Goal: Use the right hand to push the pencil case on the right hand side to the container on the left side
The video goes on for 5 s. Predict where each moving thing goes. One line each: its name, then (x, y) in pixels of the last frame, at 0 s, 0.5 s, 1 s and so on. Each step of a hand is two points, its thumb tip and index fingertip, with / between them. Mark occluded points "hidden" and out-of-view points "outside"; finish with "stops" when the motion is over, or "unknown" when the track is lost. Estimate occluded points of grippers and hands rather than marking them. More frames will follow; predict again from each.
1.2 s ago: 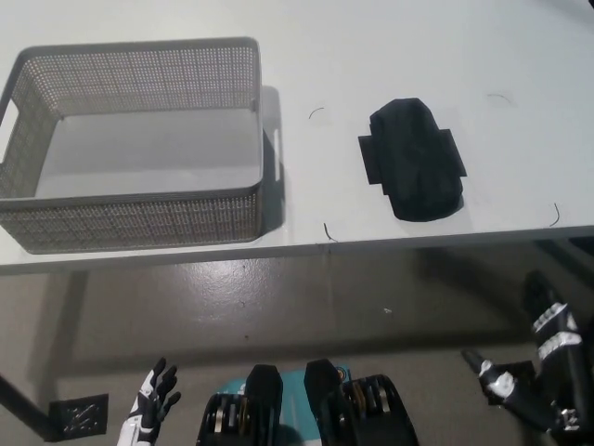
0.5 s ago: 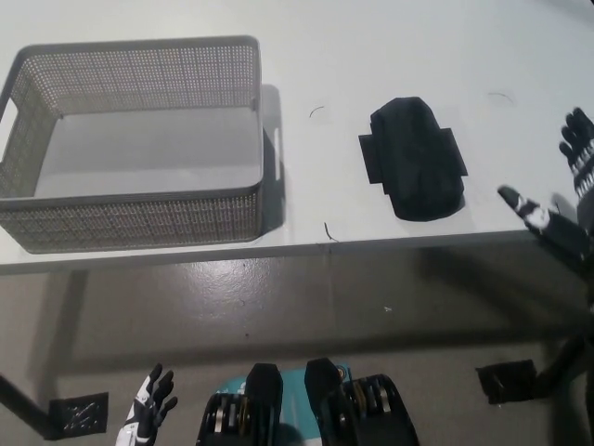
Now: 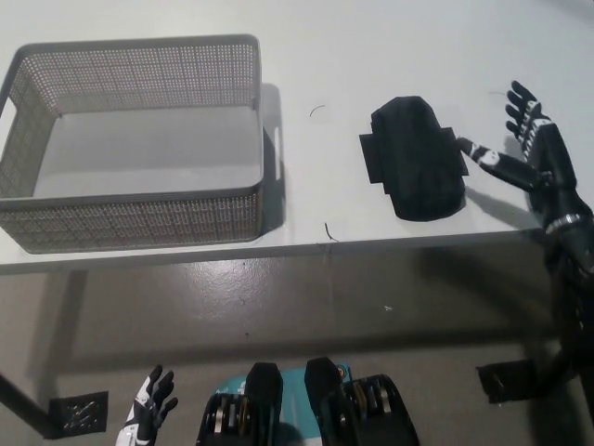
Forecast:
black pencil case: (418, 159) (418, 159) (409, 160) (369, 167) (327, 174) (294, 179) (294, 179) (308, 183) stops
left robot hand: (176, 400)/(159, 366) (177, 403)/(161, 369) (176, 402)/(159, 369) (174, 398)/(157, 365) (172, 394)/(154, 361) (170, 388)/(151, 356) (171, 383)/(152, 351) (170, 385)/(151, 352) (171, 384)/(152, 352) (171, 383)/(152, 351) (156, 376)/(134, 345)
right robot hand: (459, 141)/(514, 83) (428, 119)/(468, 72) (394, 121)/(423, 80) (346, 129)/(374, 88) (299, 126)/(333, 90) (257, 112)/(300, 89) (252, 103)/(295, 85) (330, 38)/(368, 5) (441, 60)/(466, 22) (515, 213)/(533, 148) (501, 360)/(533, 286)

